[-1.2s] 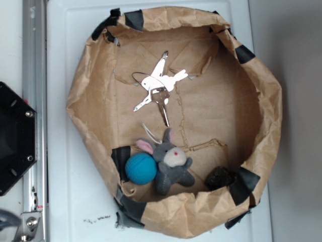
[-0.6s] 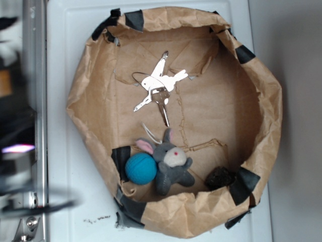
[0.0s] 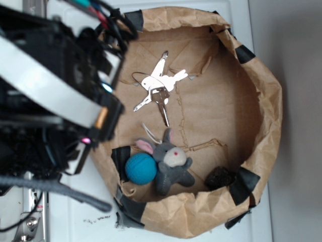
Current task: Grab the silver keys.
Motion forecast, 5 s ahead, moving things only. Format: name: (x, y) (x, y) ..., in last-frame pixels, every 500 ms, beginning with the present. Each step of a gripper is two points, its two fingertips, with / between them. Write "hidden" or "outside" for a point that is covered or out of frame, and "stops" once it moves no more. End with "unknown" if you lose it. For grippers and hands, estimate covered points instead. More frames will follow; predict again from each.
black robot gripper: (75, 154)/(108, 68) (137, 136)/(178, 61) (153, 121)/(197, 53) (157, 121)/(199, 53) (161, 122)/(197, 56) (152, 112)/(188, 52) (144, 102)/(179, 45) (141, 102)/(174, 50) (144, 98)/(167, 62) (152, 89)/(162, 73) (159, 87)/(164, 78)

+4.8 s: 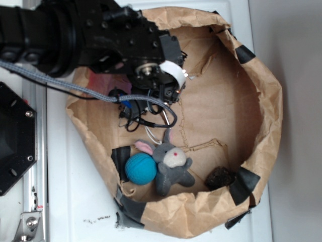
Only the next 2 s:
silver keys: (159, 87) hidden (174, 115) hidden hidden
black robot gripper: (155, 86)/(160, 77) (165, 89)/(169, 79) (174, 114)/(176, 104) (179, 117)/(179, 107) (184, 103)/(184, 93)

